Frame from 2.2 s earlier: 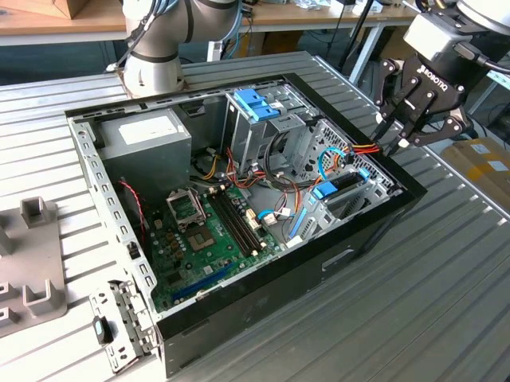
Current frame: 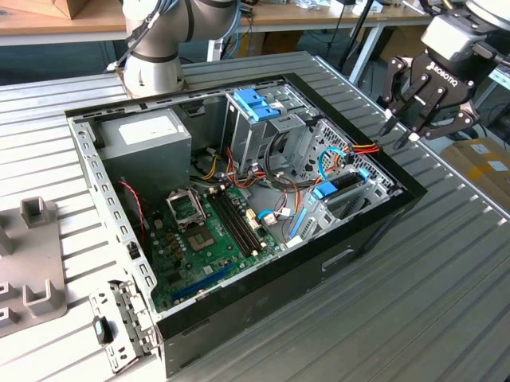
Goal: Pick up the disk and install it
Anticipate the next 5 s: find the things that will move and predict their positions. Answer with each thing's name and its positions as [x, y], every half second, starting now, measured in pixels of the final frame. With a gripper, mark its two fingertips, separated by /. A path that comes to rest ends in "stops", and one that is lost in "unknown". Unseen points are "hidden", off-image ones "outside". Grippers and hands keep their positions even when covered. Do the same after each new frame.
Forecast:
gripper: [386, 133]/[399, 145] [386, 133]/[399, 145] [386, 132]/[399, 144] [386, 132]/[399, 144] [387, 131]/[400, 143] [388, 131]/[400, 143] [389, 130]/[402, 142] [390, 130]/[403, 141] [392, 129]/[404, 141] [393, 128]/[406, 140] [395, 126]/[408, 138]

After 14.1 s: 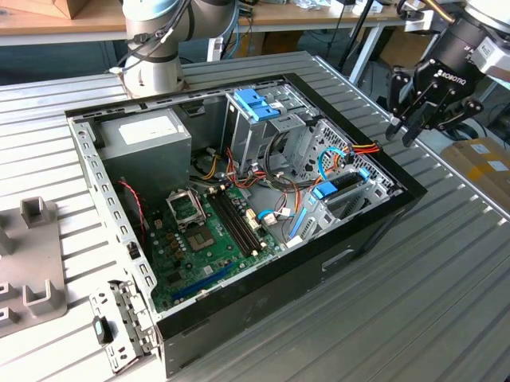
gripper: [390, 135]/[406, 141] [391, 136]/[406, 141] [391, 136]/[406, 141] [391, 137]/[406, 141] [391, 136]/[406, 139] [390, 134]/[405, 137] [388, 133]/[403, 136] [383, 128]/[398, 132] [384, 128]/[398, 132] [383, 130]/[397, 134] [382, 133]/[396, 136]

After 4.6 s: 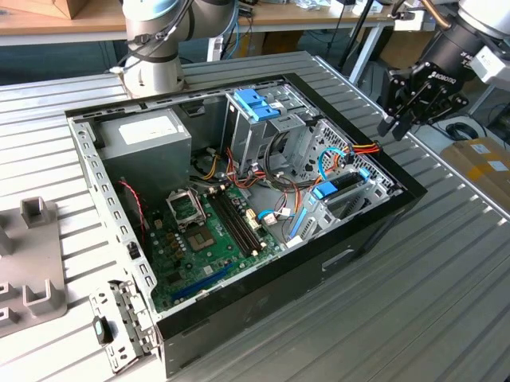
gripper: [383, 131]/[397, 134] [382, 133]/[396, 136] [382, 134]/[396, 136] [382, 134]/[396, 137] [382, 134]/[396, 137] [380, 134]/[393, 137] [379, 135]/[392, 137] [378, 136]/[391, 138] [376, 138]/[389, 141] [377, 141]/[390, 144] [378, 144]/[391, 146]

